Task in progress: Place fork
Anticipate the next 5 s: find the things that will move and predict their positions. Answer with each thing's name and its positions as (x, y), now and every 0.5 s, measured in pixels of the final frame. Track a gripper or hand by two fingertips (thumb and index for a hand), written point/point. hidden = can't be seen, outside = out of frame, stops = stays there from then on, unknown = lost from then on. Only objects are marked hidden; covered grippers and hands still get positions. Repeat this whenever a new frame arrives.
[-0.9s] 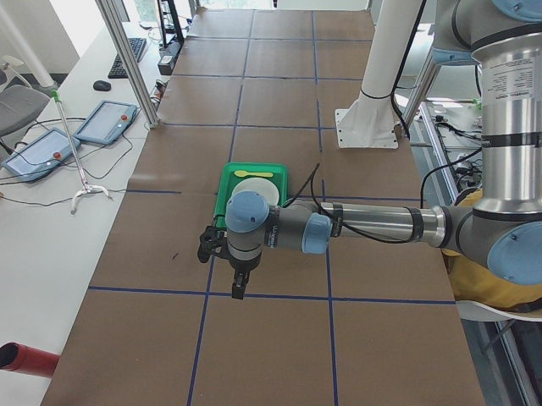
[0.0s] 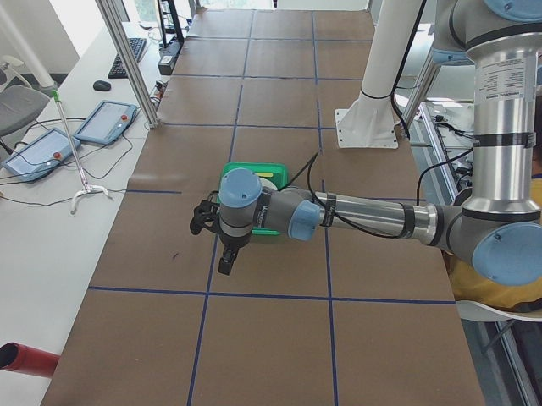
pale green plastic fork: hidden (256, 204) (256, 204) (256, 204) (256, 204) (256, 204) (256, 204) (256, 200) (255, 196) (249, 202) (250, 215)
person's hand: outside outside outside outside outside outside outside outside outside (484, 157)/(487, 149) (496, 136)/(504, 129)
robot's left gripper: (227, 270)/(238, 242) (228, 217)/(235, 194) (239, 205)/(244, 186) (250, 209)/(254, 191) (256, 212)/(259, 194) (256, 213)/(259, 195) (257, 211)/(259, 200) (258, 205)/(258, 201) (257, 197)/(258, 193) (253, 210)/(254, 206) (254, 223)/(255, 219)

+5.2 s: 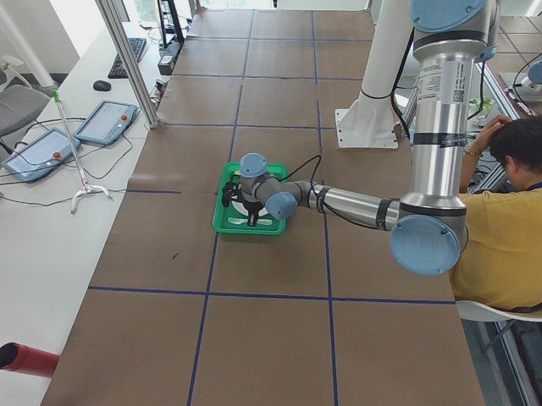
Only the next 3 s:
robot's left gripper: (254, 225)/(255, 220) (252, 228)/(255, 212) (238, 245)/(245, 223) (227, 291)/(238, 263) (235, 302)/(245, 272) stops

